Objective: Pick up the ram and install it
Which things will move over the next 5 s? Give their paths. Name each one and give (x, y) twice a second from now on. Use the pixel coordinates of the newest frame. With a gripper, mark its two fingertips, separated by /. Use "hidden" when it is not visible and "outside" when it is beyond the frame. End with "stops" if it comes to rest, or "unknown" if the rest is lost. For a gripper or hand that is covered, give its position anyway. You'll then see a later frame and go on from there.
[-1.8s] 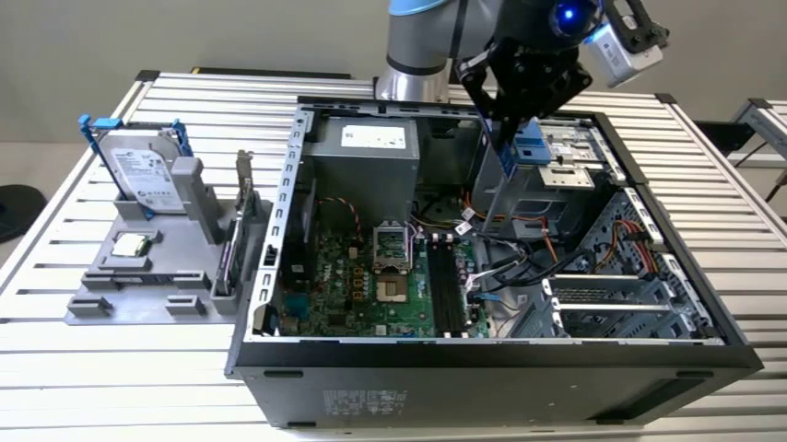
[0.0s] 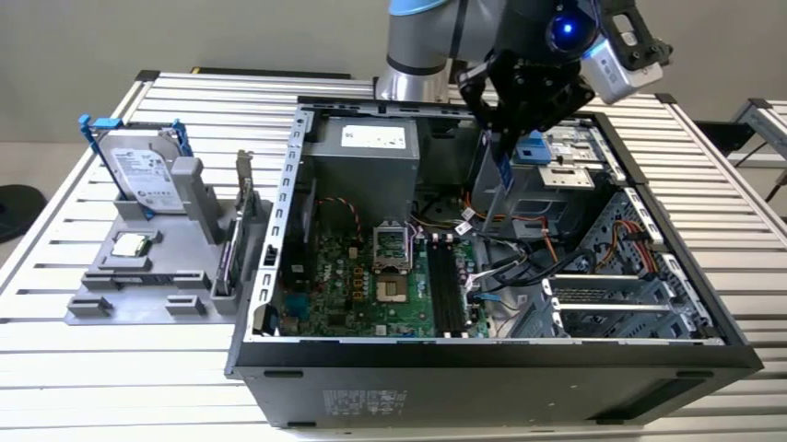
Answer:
blue RAM stick: (498, 156) (498, 158) (498, 160) (498, 161) (498, 162) (497, 163) (497, 165) (497, 166) stops

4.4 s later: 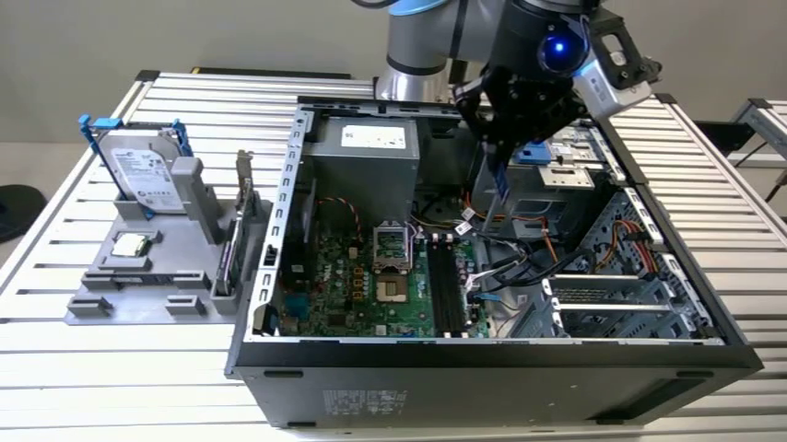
blue RAM stick: (496, 169) (495, 172) (494, 173) (493, 175) (493, 177) (492, 180) stops
gripper: (496, 166)/(496, 166) (495, 170)/(495, 170) (494, 172)/(494, 172) (493, 175)/(493, 175) (492, 177)/(492, 177) (492, 178)/(492, 178) stops

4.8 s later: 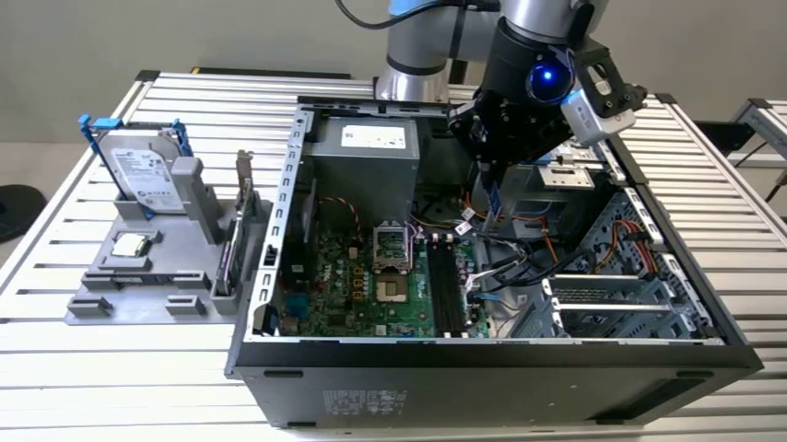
blue RAM stick: (489, 185) (489, 185) (489, 188) (489, 192) (489, 195) (489, 199) (489, 203) (487, 209) (486, 215) (484, 218) (484, 223)
gripper: (490, 184)/(490, 184) (490, 184)/(490, 184) (490, 186)/(490, 186) (490, 190)/(490, 190) (490, 194)/(490, 194) (490, 198)/(490, 198) (489, 202)/(489, 202) (488, 206)/(488, 206) (485, 212)/(485, 212) (484, 215)/(484, 215) (484, 219)/(484, 219)

